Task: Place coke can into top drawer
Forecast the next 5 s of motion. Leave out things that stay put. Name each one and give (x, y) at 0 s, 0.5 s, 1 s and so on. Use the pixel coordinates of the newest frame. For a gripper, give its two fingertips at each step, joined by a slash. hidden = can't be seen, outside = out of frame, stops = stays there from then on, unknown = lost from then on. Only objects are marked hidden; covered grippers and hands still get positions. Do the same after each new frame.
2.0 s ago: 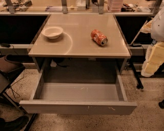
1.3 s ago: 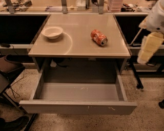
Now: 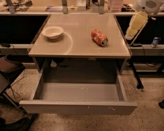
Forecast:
red coke can: (99, 38) (99, 38) (99, 38) (99, 38) (99, 38) (99, 38) (99, 38) (99, 38) (100, 38) (102, 37) (111, 32)
robot gripper with yellow fingers: (128, 38)/(130, 28) (109, 34)/(111, 25) (93, 33)/(95, 24) (92, 35)/(94, 26) (90, 37)/(93, 28) (89, 40)/(93, 31) (91, 43)/(94, 34) (90, 43)/(94, 34) (91, 41)/(95, 35) (93, 40)/(96, 34) (102, 35)/(105, 28)

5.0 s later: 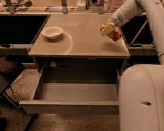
red coke can: (111, 32) (130, 24) (143, 18) (140, 20) (136, 28) (117, 52) (102, 64) (103, 66) (108, 71) (109, 71) (107, 76)
robot gripper with yellow fingers: (102, 35)/(105, 28) (119, 25)/(122, 17) (129, 19)/(133, 8) (126, 22)/(130, 11) (122, 30)/(126, 18) (105, 53)/(109, 42) (93, 65)/(95, 54) (93, 66)/(96, 55) (98, 72)/(101, 61) (100, 71)/(103, 62) (98, 75)/(101, 67)

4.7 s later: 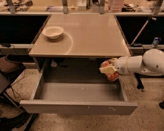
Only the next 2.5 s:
red coke can: (109, 71) (106, 78) (102, 85) (99, 89) stops
robot gripper with yellow fingers: (101, 70)/(104, 63) (97, 77)/(100, 70) (94, 84)/(97, 76) (90, 89)/(94, 80) (90, 89)/(94, 80) (89, 89)/(94, 80)

